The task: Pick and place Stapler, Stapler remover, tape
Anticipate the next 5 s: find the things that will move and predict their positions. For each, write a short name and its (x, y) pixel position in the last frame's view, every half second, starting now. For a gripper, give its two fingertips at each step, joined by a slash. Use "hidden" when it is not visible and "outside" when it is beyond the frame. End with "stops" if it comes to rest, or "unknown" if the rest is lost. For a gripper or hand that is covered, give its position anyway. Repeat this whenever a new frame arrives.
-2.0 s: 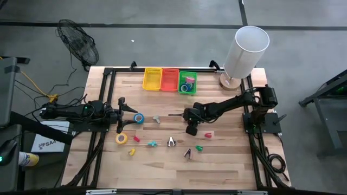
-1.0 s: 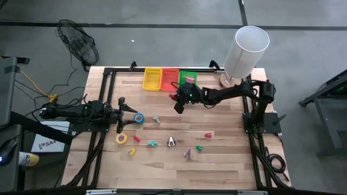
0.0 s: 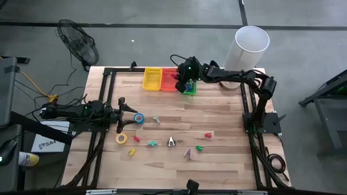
red mini stapler: (174, 76) (172, 73) (168, 74) (169, 80) (171, 84) (172, 85) stops
robot's right gripper: (174, 78)/(175, 77) (172, 75)/(173, 73) (168, 76)/(168, 75) (171, 86)/(172, 84) (172, 86)/(173, 83) (172, 86)/(174, 83) (180, 88)/(182, 84) (189, 105)/(190, 100) (198, 120)/(199, 115) (204, 129)/(205, 124) (208, 135)/(209, 130)

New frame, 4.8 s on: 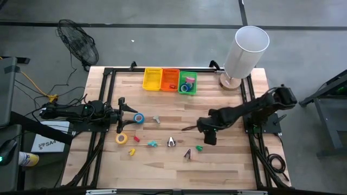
red mini stapler: hidden hidden hidden hidden hidden hidden hidden (184, 116) (177, 103) hidden hidden
robot's right gripper: (207, 133)/(208, 127) (208, 137)/(210, 130) (208, 139)/(209, 132) (209, 140)/(210, 133) (209, 138)/(210, 133) (209, 137)/(210, 135) (199, 133)/(199, 132) (183, 118)/(184, 117) (177, 104)/(178, 103) (174, 92)/(174, 91) (172, 85)/(172, 84)

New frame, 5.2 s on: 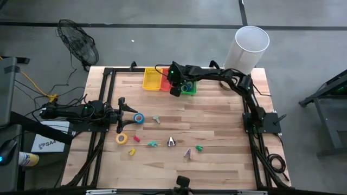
robot's right gripper: (173, 85)/(174, 83) (173, 85)/(174, 83) (173, 86)/(174, 83) (173, 86)/(175, 81) (177, 85)/(179, 80) (188, 102)/(190, 97) (193, 120)/(195, 114) (194, 137)/(197, 131) (195, 145)/(199, 140) (204, 149)/(207, 144) (200, 151)/(203, 145)

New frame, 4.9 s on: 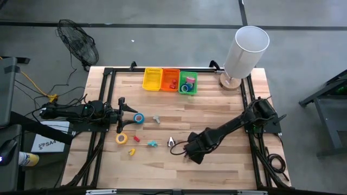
robot's right gripper: (200, 150)/(203, 144) (200, 153)/(204, 145) (199, 152)/(202, 144) (199, 151)/(202, 144) (198, 150)/(201, 144) (198, 149)/(200, 144) (198, 148)/(199, 145) (196, 146)/(197, 144) (187, 134)/(188, 133) (173, 110)/(174, 108) (172, 90)/(172, 88)

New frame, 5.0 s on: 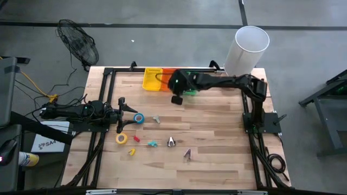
green mini stapler: hidden (171, 76) (173, 79) (174, 82) (173, 85) stops
robot's right gripper: (172, 90)/(172, 88) (171, 80)/(172, 78) (171, 83)/(172, 82) (175, 86)/(175, 85) (174, 86)/(175, 84) (173, 87)/(176, 83) (172, 88)/(174, 84) (177, 106)/(180, 101) (188, 128)/(187, 122) (198, 142)/(195, 137) (197, 149)/(192, 145)

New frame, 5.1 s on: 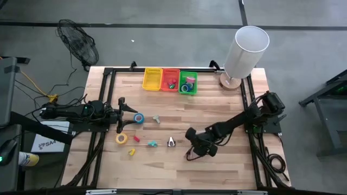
maroon staple remover: (188, 154) (188, 154) (188, 154) (188, 153) (186, 150) (183, 139) (183, 122) (185, 109) (184, 104) (181, 103) (177, 103)
robot's left gripper: (138, 113)/(137, 122) (138, 113)/(137, 122) (138, 113)/(137, 122) (138, 113)/(137, 122) (138, 113)/(137, 122) (138, 113)/(137, 122) (138, 113)/(137, 122) (138, 112)/(137, 121) (137, 111)/(137, 119) (137, 109)/(137, 118) (137, 100)/(139, 109)
robot's right gripper: (196, 149)/(191, 146) (193, 151)/(187, 148) (192, 153)/(186, 150) (191, 154)/(186, 151) (190, 153)/(188, 151) (183, 141)/(183, 138) (185, 122)/(185, 120) (187, 111)/(188, 109) (187, 105)/(188, 103) (187, 105)/(188, 103) (181, 107)/(182, 105)

